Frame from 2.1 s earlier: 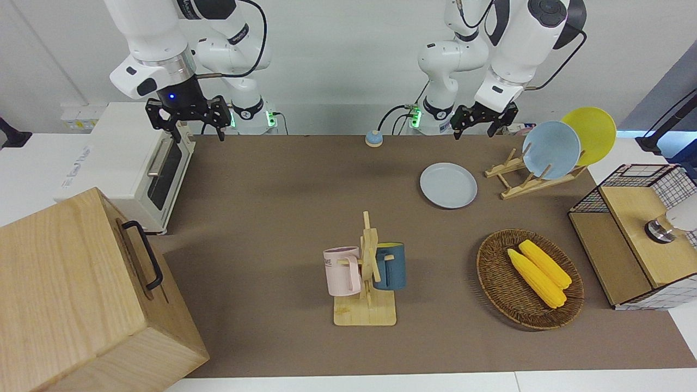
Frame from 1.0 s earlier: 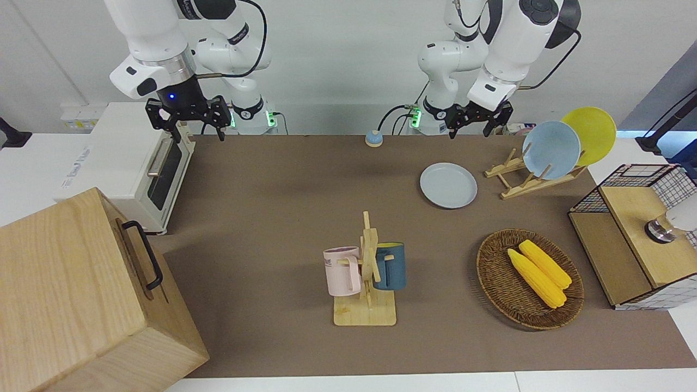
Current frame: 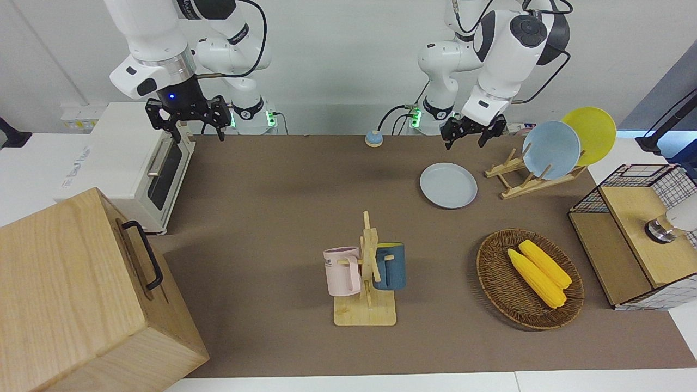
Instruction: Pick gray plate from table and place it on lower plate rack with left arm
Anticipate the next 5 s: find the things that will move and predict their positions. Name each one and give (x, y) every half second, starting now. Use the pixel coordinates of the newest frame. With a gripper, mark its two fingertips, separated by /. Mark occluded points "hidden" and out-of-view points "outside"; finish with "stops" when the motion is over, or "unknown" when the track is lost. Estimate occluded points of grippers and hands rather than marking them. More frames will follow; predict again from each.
robot's left gripper: (449, 147)/(479, 145) (450, 149)/(480, 146) (450, 152)/(479, 149) (449, 154)/(477, 152) (454, 156)/(482, 154) (453, 159)/(479, 157) (452, 162)/(479, 160) (452, 165)/(478, 164) (451, 168)/(477, 166) (450, 171)/(476, 170) (452, 176)/(477, 174)

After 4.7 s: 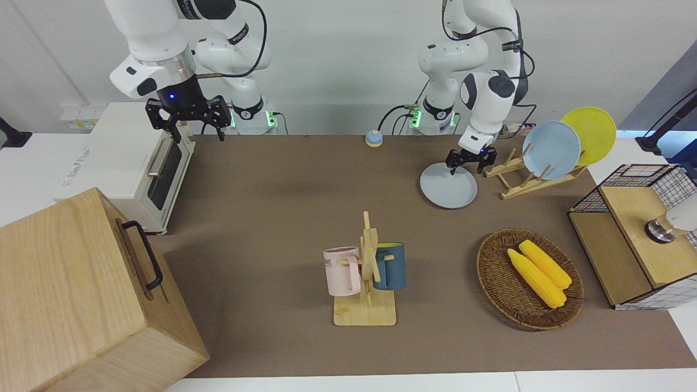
gray plate: (449, 185) (449, 185) (449, 185) (446, 184) (442, 179) (441, 176) (444, 171) (445, 161) (445, 147) (448, 133) (458, 127)
robot's left gripper: (453, 174)/(477, 172) (451, 177)/(476, 176) (451, 178)/(475, 176) (459, 179)/(468, 179) (463, 179)/(465, 179) (463, 179)/(465, 179) (467, 170)/(469, 170) (470, 160)/(472, 159) (470, 146)/(472, 146) (477, 126)/(479, 126) (483, 119)/(486, 119)

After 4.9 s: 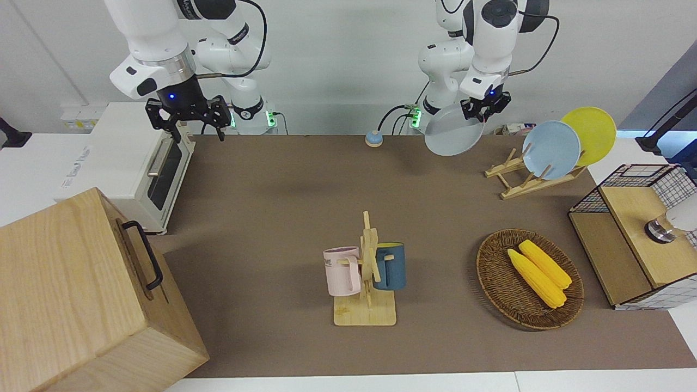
gray plate: (454, 130) (468, 121) (498, 110) (523, 104) (529, 114) (525, 130) (524, 139) (524, 145) (524, 151) (522, 156) (519, 159)
robot's left gripper: (481, 122)/(484, 121) (494, 109)/(496, 109) (525, 87)/(528, 86) (553, 80)/(556, 78) (555, 91)/(558, 90) (549, 109)/(552, 107) (547, 119)/(550, 118) (546, 124)/(549, 122) (545, 131)/(546, 130) (542, 134)/(544, 133) (535, 137)/(536, 135)

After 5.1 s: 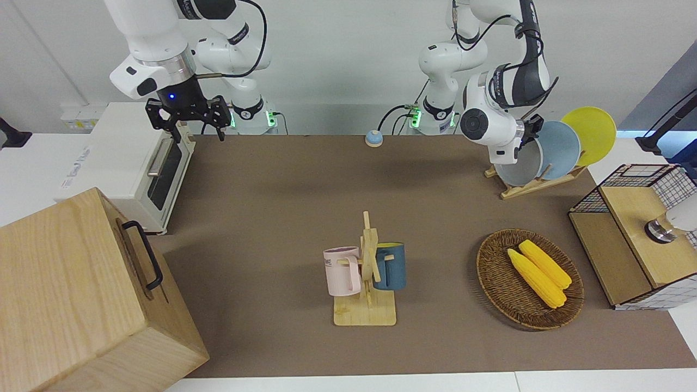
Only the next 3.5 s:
robot's left gripper: (534, 138)/(535, 136) (528, 143)/(541, 131) (521, 148)/(544, 127) (508, 151)/(532, 129) (489, 144)/(518, 127) (478, 129)/(510, 124) (459, 133)/(493, 133) (449, 133)/(483, 135)

